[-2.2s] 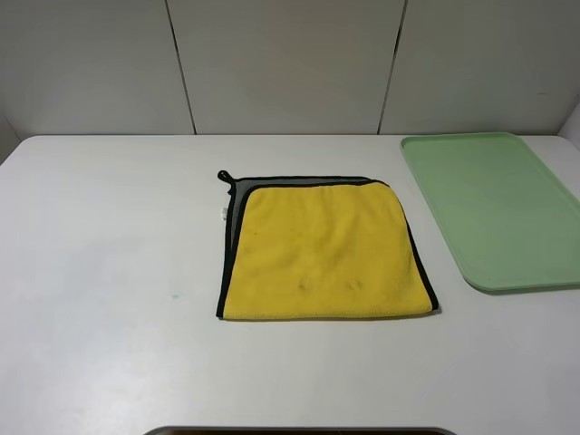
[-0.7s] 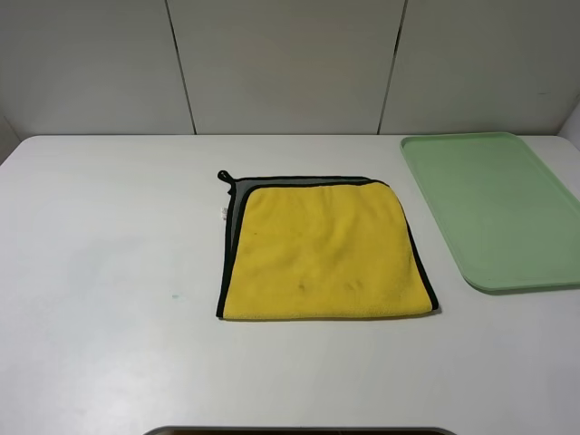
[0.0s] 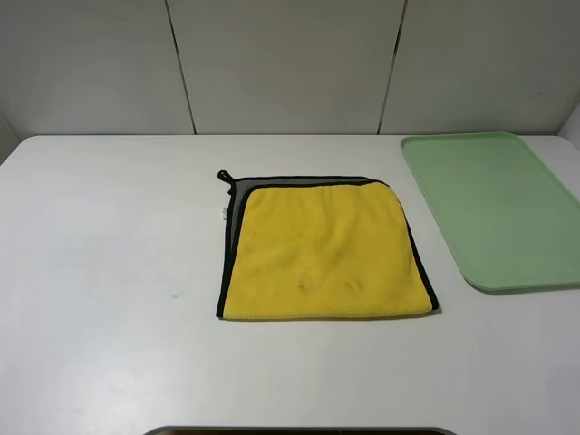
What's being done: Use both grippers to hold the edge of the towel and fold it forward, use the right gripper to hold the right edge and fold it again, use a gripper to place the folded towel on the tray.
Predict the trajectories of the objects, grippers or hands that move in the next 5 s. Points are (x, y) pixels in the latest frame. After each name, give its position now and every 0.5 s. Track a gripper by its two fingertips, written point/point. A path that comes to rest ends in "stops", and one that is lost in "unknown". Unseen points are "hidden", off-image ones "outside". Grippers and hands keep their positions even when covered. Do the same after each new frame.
left gripper: outside outside (96, 293)/(75, 216) (152, 321)/(142, 246) (169, 328)/(165, 252) (185, 335)/(187, 257) (198, 329)/(198, 254) (211, 325)/(210, 254) (230, 328)/(228, 263) (263, 333)/(260, 273) (268, 333)/(266, 287)
right gripper: outside outside (443, 210)/(471, 172) (419, 257)/(434, 210) (435, 302)/(436, 243) (450, 347)/(438, 274) (445, 357)/(429, 286) (440, 366)/(420, 297) (437, 365)/(419, 297) (433, 365)/(416, 297) (430, 365)/(415, 298)

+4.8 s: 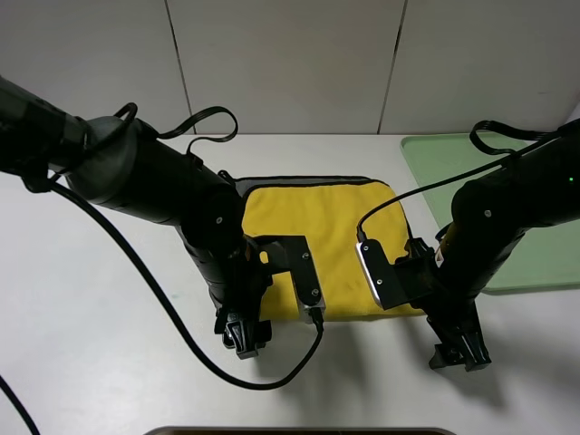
yellow towel with black trim: (324, 249) (323, 252) (323, 254) (323, 257) (323, 259) (324, 259) (326, 259) (331, 265) (335, 272) (338, 274) (343, 274)
left gripper: (268, 339)/(266, 283) (267, 323)/(266, 293) (263, 315)/(263, 298) (258, 312)/(258, 299) (254, 309)/(254, 301) (244, 304)/(244, 297) (233, 300)/(234, 293) (227, 291)/(228, 283) (229, 277)/(230, 269) (243, 264)/(244, 256) (254, 249)/(255, 242)
right gripper: (430, 365)/(415, 297) (429, 364)/(415, 299) (425, 352)/(414, 300) (418, 333)/(412, 302) (412, 315)/(410, 303) (419, 306)/(418, 298) (429, 298)/(429, 290) (443, 306)/(444, 297) (456, 313)/(459, 304) (465, 302)/(467, 293) (460, 281)/(463, 274)

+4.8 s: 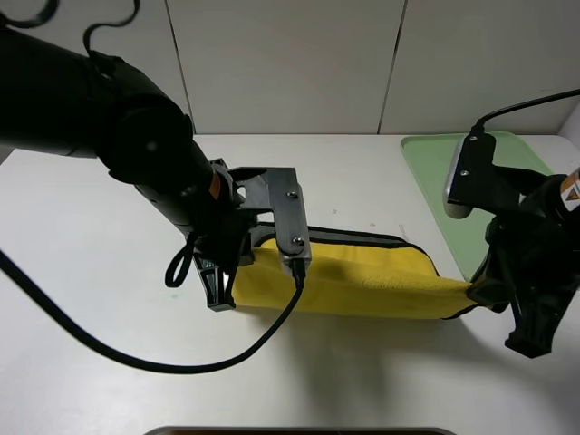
left gripper: (251, 259)/(252, 252) (258, 239)/(258, 232) (265, 235)/(265, 228) (273, 230)/(272, 224) (280, 232)/(276, 213) (286, 239)/(276, 204) (291, 246)/(276, 195) (216, 213)/(184, 170) (140, 179)/(91, 145) outside outside
right gripper: (468, 293)/(470, 285) (452, 270)/(455, 263) (450, 262)/(453, 255) (448, 254)/(451, 247) (445, 256)/(450, 239) (443, 260)/(450, 228) (440, 264)/(450, 217) (427, 276)/(450, 232) (413, 288)/(449, 247) (404, 293)/(447, 251) (403, 294)/(447, 252)

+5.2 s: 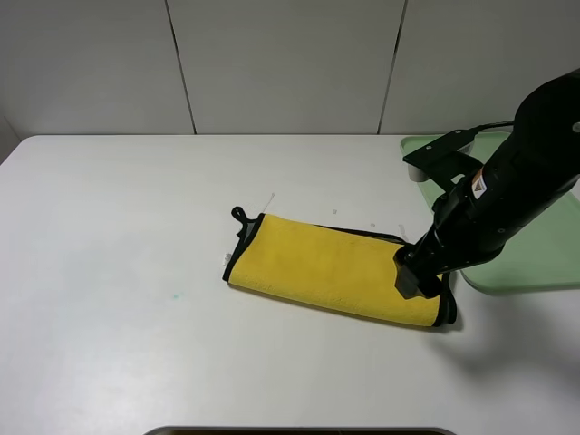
yellow towel with black trim: (342, 270) (342, 270) (342, 270) (342, 270) (342, 270) (342, 270) (341, 270) (341, 271) (343, 272) (350, 273) (359, 262)
right gripper: (402, 295)/(447, 252) (394, 295)/(449, 259) (386, 296)/(450, 266) (383, 271)/(463, 279) (407, 265)/(488, 274) (414, 279)/(494, 290) (403, 294)/(479, 306) (404, 301)/(466, 310) (418, 300)/(439, 302) (429, 298)/(442, 299) (437, 268)/(450, 266)

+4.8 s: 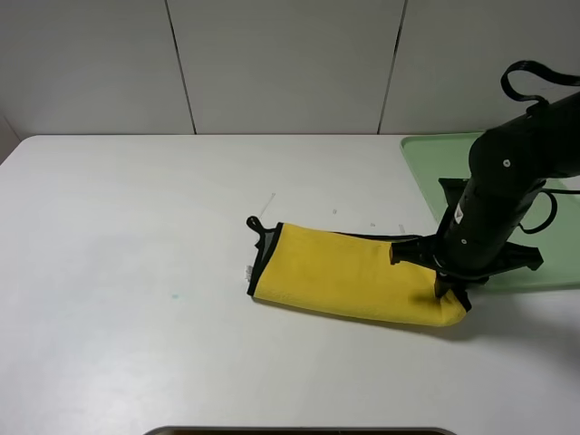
yellow towel with black trim: (358, 275) (360, 244) (363, 234) (365, 229) (352, 237) (337, 247) (336, 246) (336, 245) (336, 245) (337, 244) (340, 243)
right gripper: (440, 295)/(452, 295) (434, 226)/(446, 223) (423, 204)/(434, 200) (410, 194)/(420, 189) (374, 217)/(384, 211) (332, 248)/(344, 240) (298, 262)/(355, 225) (334, 232)/(391, 195) (352, 222)/(401, 188) (356, 237)/(398, 206) (360, 243)/(390, 221)

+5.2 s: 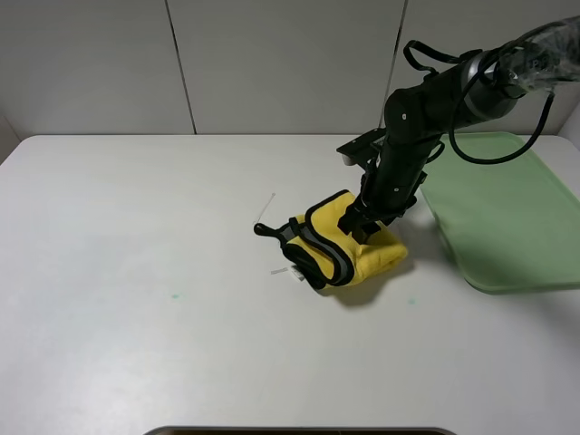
yellow towel with black trim: (342, 242) (352, 230) (372, 212) (418, 193) (475, 181) (496, 181) (498, 188) (500, 194) stops
right gripper: (362, 242)/(386, 225) (373, 226)/(383, 218) (393, 201)/(403, 194) (439, 181)/(450, 174) (499, 169)/(510, 162) (510, 162)/(537, 157) (500, 157)/(549, 156) (494, 153)/(561, 154) (516, 148)/(574, 151) (548, 165)/(578, 172) (578, 214)/(578, 225)

